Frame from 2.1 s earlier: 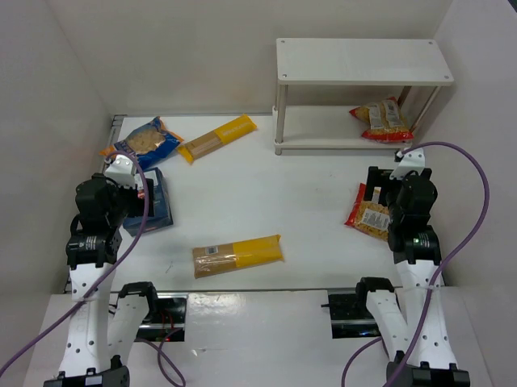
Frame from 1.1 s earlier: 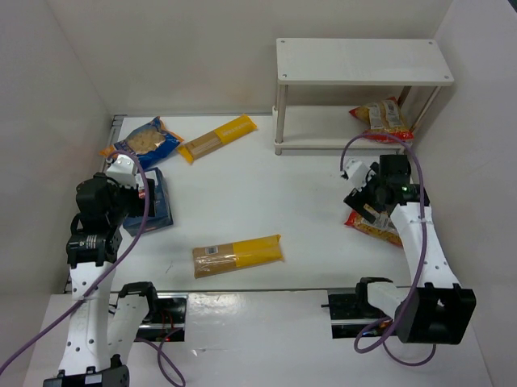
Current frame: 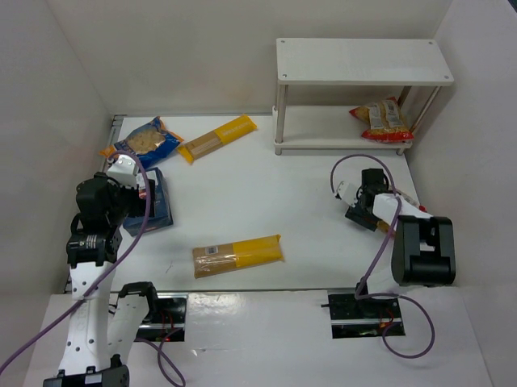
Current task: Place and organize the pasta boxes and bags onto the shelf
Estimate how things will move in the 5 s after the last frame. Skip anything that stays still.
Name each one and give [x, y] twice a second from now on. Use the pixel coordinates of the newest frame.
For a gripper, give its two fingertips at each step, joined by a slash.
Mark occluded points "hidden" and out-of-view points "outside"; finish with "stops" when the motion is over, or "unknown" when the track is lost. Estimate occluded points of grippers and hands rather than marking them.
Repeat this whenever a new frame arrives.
red and yellow pasta bag: [389, 210] [368, 200] [342, 187] [326, 161] [334, 135] [329, 134] [327, 134] [329, 131] [329, 140] [320, 168] [322, 169]
robot's left gripper: [124, 190]/[155, 194] [124, 190]/[156, 194] [123, 189]/[155, 194] [124, 189]/[155, 194] [119, 189]/[151, 193] stops
robot's right gripper: [373, 224]/[383, 206] [365, 204]/[366, 203] [339, 185]/[340, 184] [328, 155]/[329, 154] [333, 127]/[333, 126] [332, 124]/[332, 123] [326, 129]/[326, 128] [331, 127]/[330, 121] [334, 130]/[337, 113] [330, 129]/[341, 110] [324, 160]/[331, 135]

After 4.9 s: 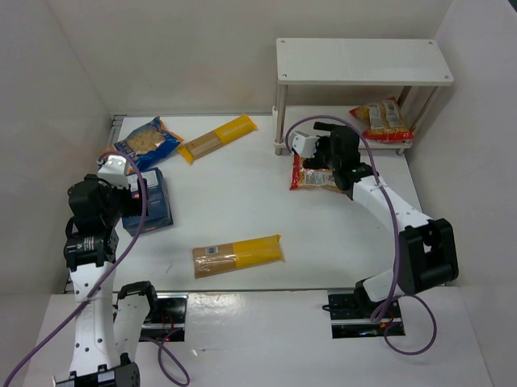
red and yellow pasta bag: [322, 169] [322, 166] [323, 166] [325, 165] [329, 156] [327, 149] [329, 137] [331, 128] stops
robot's right gripper: [323, 151]/[332, 126] [324, 189]/[328, 164] [323, 187]/[328, 165] [330, 168]/[330, 168] [335, 147]/[336, 146] [333, 138]/[333, 137] [339, 117]/[340, 116] [337, 122]/[337, 121] [335, 122]/[338, 118] [329, 136]/[339, 115] [331, 145]/[344, 121]

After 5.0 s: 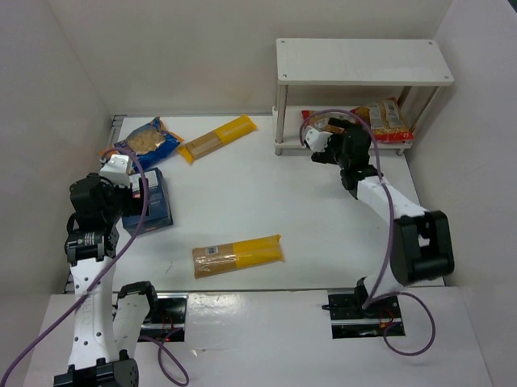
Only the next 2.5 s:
robot's right gripper: [331, 144]/[343, 121] [340, 167]/[368, 148] [349, 191]/[379, 181] [350, 195]/[381, 183] stops

